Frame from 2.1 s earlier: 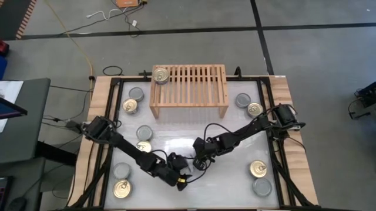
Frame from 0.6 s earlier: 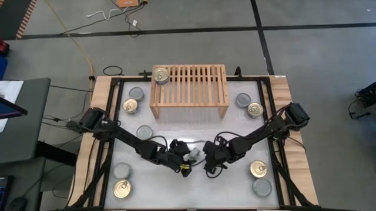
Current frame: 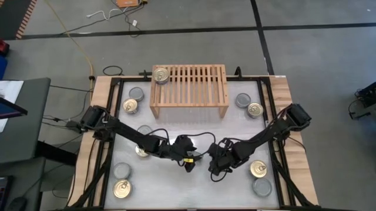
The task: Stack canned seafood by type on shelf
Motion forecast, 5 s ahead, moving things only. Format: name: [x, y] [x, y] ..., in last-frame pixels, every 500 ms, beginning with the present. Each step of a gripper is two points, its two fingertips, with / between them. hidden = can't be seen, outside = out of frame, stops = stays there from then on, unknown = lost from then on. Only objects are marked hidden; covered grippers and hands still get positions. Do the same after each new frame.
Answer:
silver can: [192, 154] [190, 152] [188, 152] [187, 151] [184, 153] [187, 155] stops
robot's left gripper: [197, 150]/[201, 158] [196, 139]/[200, 148] [180, 130]/[184, 138] [181, 134]/[182, 143] [179, 148]/[179, 157] [184, 150]/[184, 159] [181, 150]/[181, 159] [179, 140]/[180, 150] [176, 144]/[178, 153] [166, 143]/[168, 152] [152, 135]/[154, 143]
robot's right gripper: [213, 156]/[213, 155] [218, 153]/[219, 152] [217, 154]/[218, 153] [212, 155]/[213, 155] [212, 155]/[213, 155] [206, 156]/[209, 155] [205, 162]/[211, 159] [208, 167]/[214, 163] [208, 167]/[214, 163] [206, 164]/[212, 161] [197, 154]/[205, 152]

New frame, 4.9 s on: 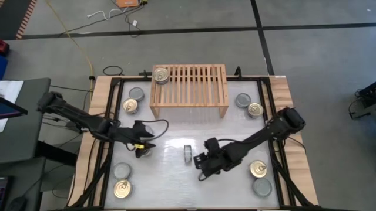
silver can: [188, 154] [188, 154] [188, 154] [188, 154] [182, 152] [176, 149] [171, 161] stops
robot's left gripper: [154, 137]/[155, 145] [147, 134]/[148, 142] [146, 134]/[147, 143] [146, 134]/[147, 143] [146, 134]/[147, 143] [146, 134]/[147, 143] [146, 134]/[147, 143] [146, 134]/[149, 142] [153, 142]/[157, 146] [161, 146]/[168, 149] [161, 154]/[168, 156]
robot's right gripper: [200, 156]/[207, 153] [189, 155]/[196, 152] [185, 154]/[195, 151] [183, 154]/[195, 151] [181, 157]/[193, 155] [183, 153]/[184, 153] [179, 154]/[180, 154] [179, 154]/[181, 153] [190, 152]/[193, 150] [206, 153]/[206, 152] [217, 151]/[218, 151]

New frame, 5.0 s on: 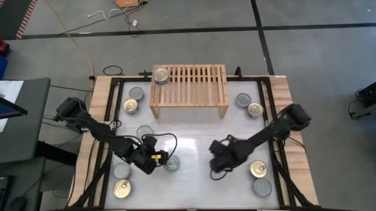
robot's left gripper: [161, 154]/[168, 156] [162, 159]/[170, 160] [163, 161]/[171, 162] [158, 158]/[166, 159] [158, 160]/[166, 161] [159, 160]/[167, 160] [160, 160]/[168, 161] [159, 164]/[166, 164] [165, 171]/[172, 170] [165, 172]/[172, 171] [169, 168]/[176, 167]
robot's right gripper: [217, 151]/[218, 151] [203, 149]/[203, 148] [193, 156]/[194, 154] [182, 160]/[185, 155] [178, 162]/[180, 158] [177, 159]/[179, 156] [177, 161]/[179, 158] [178, 160]/[179, 159] stops

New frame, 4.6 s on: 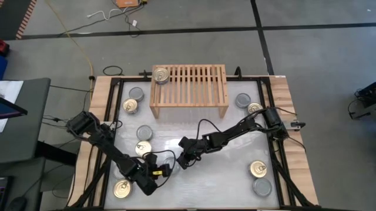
silver can: [170, 165] [170, 164] [170, 163] [169, 160] [177, 152] [190, 137] [194, 117] [195, 108] [196, 104] stops
robot's left gripper: [166, 171]/[173, 170] [169, 167]/[176, 166] [169, 166]/[174, 166] [169, 165]/[172, 164] [175, 154]/[178, 155] [193, 138]/[195, 139] [195, 120]/[196, 119] [197, 111]/[197, 110] [197, 108]/[197, 106] stops
robot's right gripper: [179, 161]/[180, 160] [181, 161]/[182, 160] [181, 161]/[182, 160] [186, 163]/[187, 162] [200, 162]/[201, 161] [209, 145]/[210, 144] [214, 119]/[214, 119] [211, 102]/[212, 102] [208, 100]/[208, 101] [200, 99]/[202, 100] [194, 100]/[196, 100]

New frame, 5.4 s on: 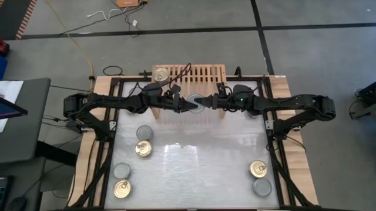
silver can: [196, 104] [196, 104] [196, 103] [196, 103] [198, 98] [204, 89] [209, 83] [211, 84] stops
robot's right gripper: [195, 98]/[196, 99] [195, 99]/[196, 98] [195, 98]/[196, 98] [196, 97]/[197, 97] [197, 93]/[198, 93] [203, 83]/[205, 84] [208, 79]/[210, 80] [210, 82]/[213, 83] [210, 82]/[214, 84] [211, 82]/[215, 81] [212, 80]/[217, 78]

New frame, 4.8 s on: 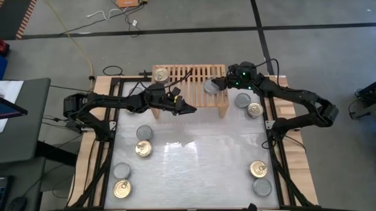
gold pull-tab can: [143, 149] [143, 149] [143, 149] [143, 149] [143, 149] [143, 149] [143, 149] [145, 149] [147, 150] [150, 151] [160, 154]
robot's left gripper: [195, 111]/[196, 109] [195, 111]/[196, 109] [195, 109]/[196, 109] [193, 116]/[194, 118] [172, 108]/[175, 111] [161, 114]/[165, 117] [160, 133]/[163, 136] [155, 142]/[159, 144] [132, 140]/[138, 143] [143, 156]/[148, 159] [154, 155]/[157, 157]
robot's right gripper: [211, 81]/[216, 80] [216, 75]/[221, 74] [229, 77]/[233, 76] [234, 94]/[237, 94] [225, 120]/[228, 118] [221, 137]/[225, 136] [216, 153]/[219, 151] [203, 162]/[205, 161] [197, 154]/[199, 153] stops

